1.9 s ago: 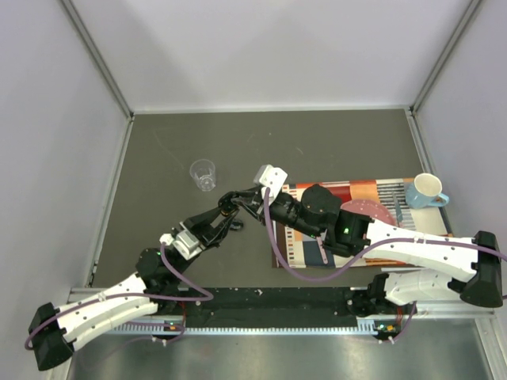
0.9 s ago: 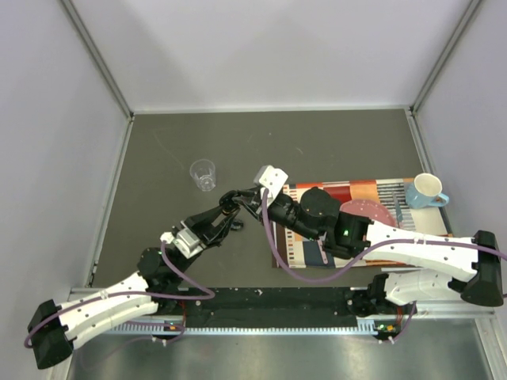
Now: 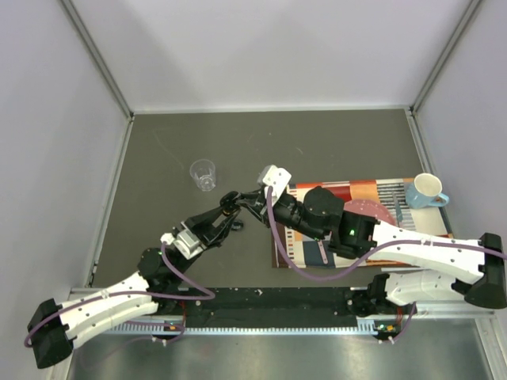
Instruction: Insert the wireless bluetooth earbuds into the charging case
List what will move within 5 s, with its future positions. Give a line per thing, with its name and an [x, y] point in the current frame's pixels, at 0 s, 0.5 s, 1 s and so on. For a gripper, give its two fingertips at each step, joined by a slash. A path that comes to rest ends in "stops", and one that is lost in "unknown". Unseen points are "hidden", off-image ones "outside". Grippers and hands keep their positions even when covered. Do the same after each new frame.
robot's right gripper: [239, 198]/[241, 196] [241, 199]/[242, 197] [235, 198]/[236, 196] [228, 204]/[237, 189] [242, 185]/[265, 157] [280, 144]/[303, 141] [264, 169]/[281, 168] [261, 173]/[273, 170] [262, 174]/[271, 171] [264, 175]/[271, 173] [267, 174]/[271, 173]

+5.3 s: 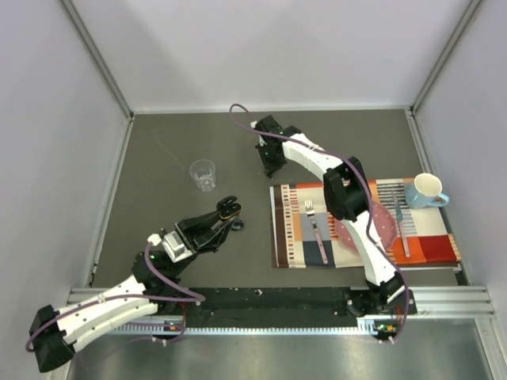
black charging case with gold trim: [229, 208] [226, 205] [224, 203] [222, 201] [224, 201] [225, 201] [224, 201] [224, 201] [221, 199] stops
black earbud: [234, 208] [231, 205] [228, 203] [227, 201] [229, 201] hidden hidden hidden hidden hidden hidden
black earbud: [269, 174] [276, 164] [284, 153] [279, 154] [254, 173] [232, 191] [221, 200] [217, 202] [218, 199] stops
robot's left gripper: [232, 207]/[237, 213] [231, 206]/[236, 212] [224, 201]/[230, 207] [227, 200]/[233, 206] [228, 201]/[234, 207] [231, 200]/[236, 207] [230, 200]/[236, 206] [230, 200]/[235, 206] [227, 198]/[233, 204] stops
robot's right gripper: [269, 173]/[270, 173] [268, 166]/[270, 166] [283, 149]/[284, 150] [286, 143]/[287, 143] [258, 164]/[259, 163] [233, 186]/[234, 185] [223, 195]/[224, 194] [218, 198]/[219, 196] [219, 195]/[220, 194] stops

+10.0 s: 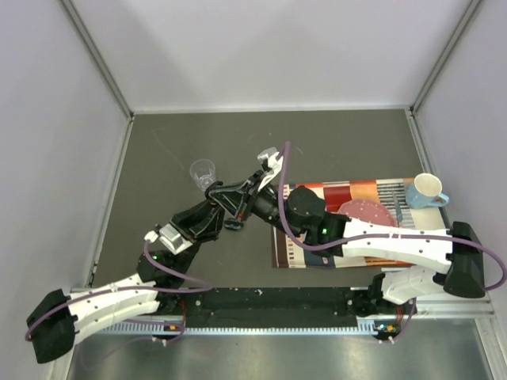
black charging case with gold trim: [215, 193] [220, 195] [216, 193] [213, 194] [214, 193] [215, 193] [217, 194] [217, 194] [216, 194] [235, 202] [246, 201]
robot's left gripper: [221, 192]/[227, 197] [224, 193]/[231, 198] [221, 192]/[227, 197] [219, 192]/[225, 197] [220, 192]/[226, 197] [220, 192]/[226, 197] [223, 193]/[230, 198] [223, 193]/[229, 198] [216, 191]/[222, 196] [241, 199]/[246, 207] [249, 201]/[254, 208]
robot's right gripper: [213, 190]/[214, 188] [215, 195]/[216, 194] [214, 186]/[216, 185] [218, 180]/[219, 179] [215, 187]/[216, 186] [212, 189]/[213, 188] [219, 191]/[220, 189] [215, 191]/[224, 184] [226, 183]/[243, 169] [225, 178]/[245, 168] [241, 198]/[259, 187]

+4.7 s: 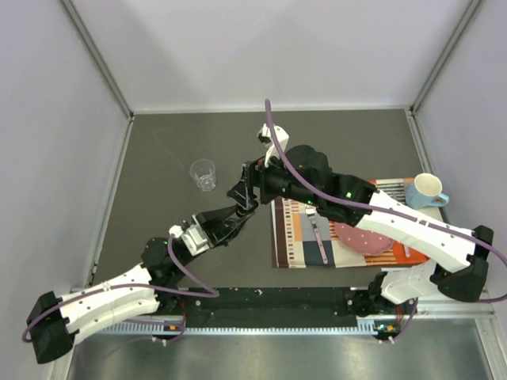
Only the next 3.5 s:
black charging case with gold trim: [246, 207] [247, 196] [250, 188] [262, 194] [261, 203] [257, 210] [254, 211] [253, 211]
robot's left gripper: [248, 203]/[253, 210] [247, 194]/[252, 199] [252, 195]/[257, 195] [262, 197]/[267, 196] [261, 207]/[265, 205] [257, 212]/[262, 211] [248, 213]/[258, 211] [231, 196]/[251, 194]
robot's right gripper: [229, 192]/[247, 181] [260, 190]/[282, 182] [298, 183]/[320, 185] [297, 189]/[317, 190] [298, 189]/[318, 191] [299, 189]/[319, 190] [300, 188]/[321, 189] [314, 178]/[337, 182]

